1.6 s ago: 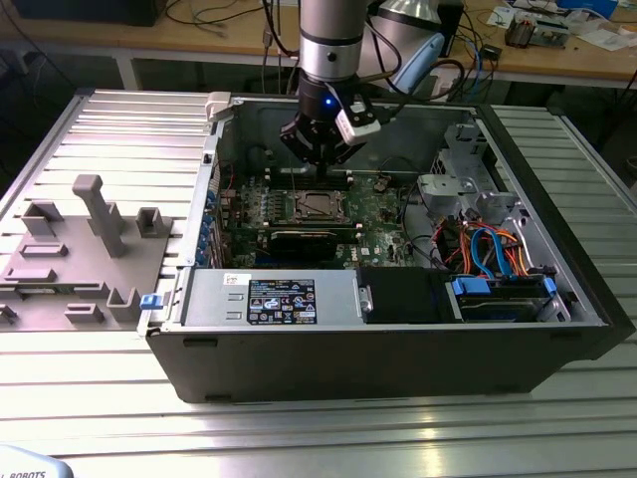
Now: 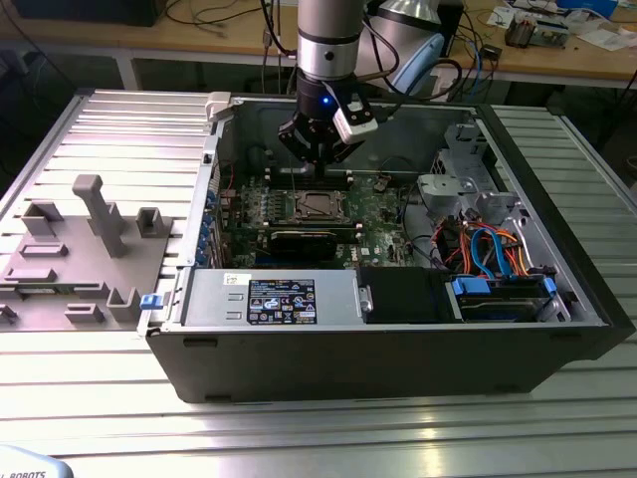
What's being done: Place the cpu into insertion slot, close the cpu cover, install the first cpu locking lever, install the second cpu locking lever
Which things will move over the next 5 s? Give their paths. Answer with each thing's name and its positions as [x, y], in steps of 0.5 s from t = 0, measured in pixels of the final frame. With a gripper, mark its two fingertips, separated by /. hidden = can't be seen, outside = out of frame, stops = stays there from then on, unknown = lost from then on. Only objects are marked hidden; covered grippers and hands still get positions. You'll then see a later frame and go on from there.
gripper: [319, 181]/[318, 181] [318, 180]/[318, 180] [318, 179]/[317, 179] [305, 177]/[305, 177] [301, 177]/[301, 177] [298, 177]/[297, 177] [295, 177]/[295, 177] [292, 177]/[291, 177] [288, 177]/[287, 177] [284, 177]/[284, 177] [283, 174]/[282, 174]

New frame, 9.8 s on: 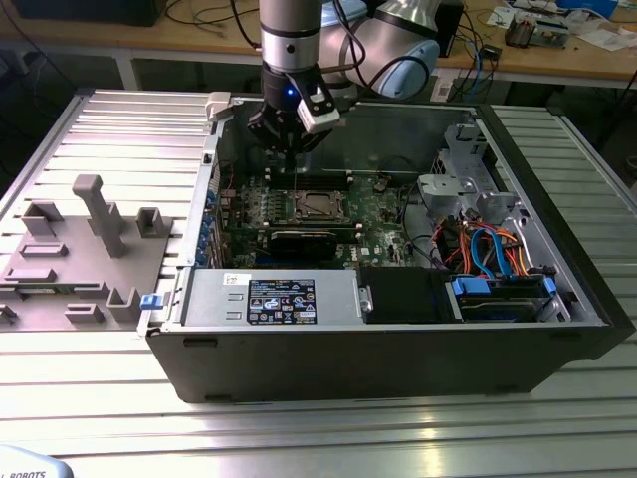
thin metal CPU locking lever: [296, 177] [296, 177] [296, 177] [296, 177] [296, 177] [296, 177] [302, 179] [308, 180] [314, 181] stops

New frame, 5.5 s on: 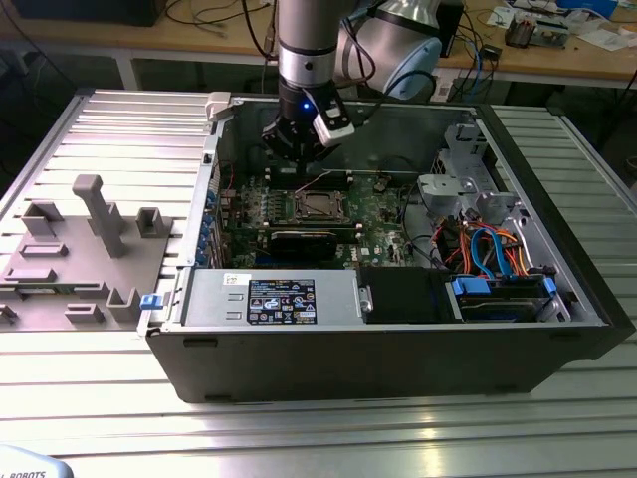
gripper: [301, 178]/[301, 178] [301, 179]/[301, 179] [302, 181]/[302, 181] [304, 182]/[304, 182] [308, 183]/[308, 183] [312, 184]/[312, 184] [315, 185]/[315, 185] [318, 186]/[318, 186] [322, 187]/[321, 187] stops

